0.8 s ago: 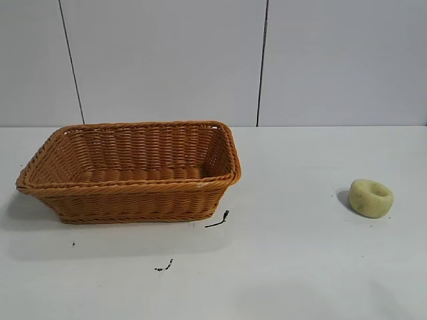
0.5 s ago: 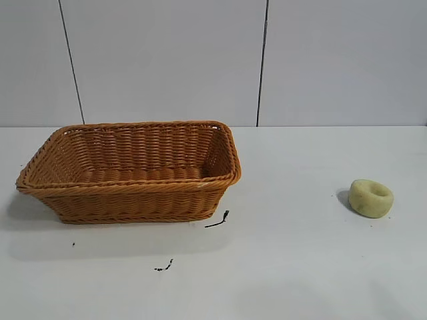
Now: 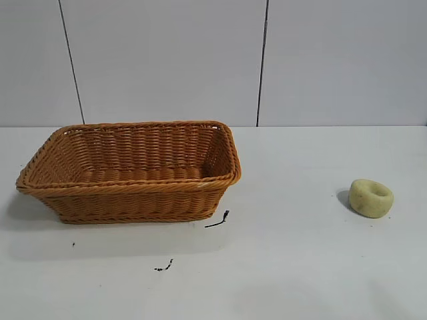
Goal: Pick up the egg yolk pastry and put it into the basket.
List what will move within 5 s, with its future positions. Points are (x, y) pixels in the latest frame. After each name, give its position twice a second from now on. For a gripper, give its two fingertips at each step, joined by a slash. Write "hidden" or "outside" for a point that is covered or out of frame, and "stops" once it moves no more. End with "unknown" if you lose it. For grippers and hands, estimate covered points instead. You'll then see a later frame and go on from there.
pale yellow egg yolk pastry: (371, 198) (371, 198) (371, 198) (371, 198) (371, 198) (371, 198) (371, 198) (370, 196) (368, 192) (366, 182) (355, 132)
black robot gripper: outside outside (396, 145)/(426, 146) (366, 162)/(415, 163) (340, 185)/(401, 186) (336, 192)/(396, 194) (335, 193)/(396, 196) (338, 192)/(392, 194) (348, 188)/(385, 187) (357, 179)/(378, 175) (346, 131)/(368, 125)

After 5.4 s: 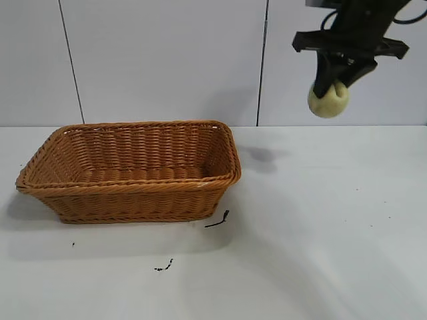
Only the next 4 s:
pale yellow egg yolk pastry: (328, 99) (217, 77) (167, 147) (162, 165) stops
black robot gripper: (319, 97)/(341, 91) (208, 76)/(229, 68) (159, 148)/(178, 141) (138, 123)/(183, 117) (216, 88)/(267, 81) (317, 71)/(369, 70) (371, 69)/(421, 69) outside outside

